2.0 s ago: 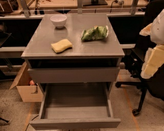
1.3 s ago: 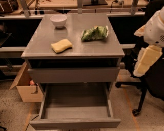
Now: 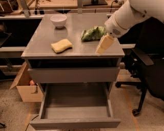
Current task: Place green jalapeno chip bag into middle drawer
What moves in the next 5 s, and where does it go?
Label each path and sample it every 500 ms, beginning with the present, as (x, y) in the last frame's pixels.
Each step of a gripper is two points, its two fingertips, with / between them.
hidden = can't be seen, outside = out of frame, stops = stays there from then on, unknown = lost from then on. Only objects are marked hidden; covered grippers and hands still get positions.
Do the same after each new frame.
green jalapeno chip bag: (95, 34) (95, 34) (95, 34) (95, 33) (95, 33) (97, 31) (99, 31) (100, 32) (106, 41) (111, 56) (111, 77)
robot gripper: (98, 53)/(105, 25) (95, 49)/(101, 25) (93, 44)/(97, 26) (92, 40)/(95, 27) (93, 37)/(95, 29) (97, 32)/(97, 29) (99, 32)/(99, 29) (101, 33)/(101, 30) (106, 42)/(106, 38) (111, 57)/(111, 52) (111, 77)/(111, 73)

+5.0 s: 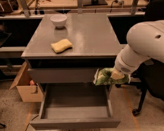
green jalapeno chip bag: (111, 77) (111, 80) (110, 90) (104, 98) (96, 102) (92, 102) (88, 102) (87, 102) (83, 101) (80, 101) (80, 101)
robot gripper: (111, 77)/(111, 73) (111, 81)/(111, 77) (110, 90)/(110, 87) (104, 99)/(105, 95) (97, 103)/(97, 100) (92, 103)/(93, 100) (88, 103)/(88, 99) (87, 103)/(87, 99) (83, 103)/(84, 99) (80, 102)/(81, 99) (80, 103)/(81, 98)

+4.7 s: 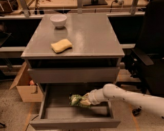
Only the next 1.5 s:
green jalapeno chip bag: (80, 101) (80, 101) (80, 109) (80, 109)
robot gripper: (80, 102)/(81, 99) (80, 103)/(81, 98) (80, 109)/(85, 93) (86, 112)/(95, 91)

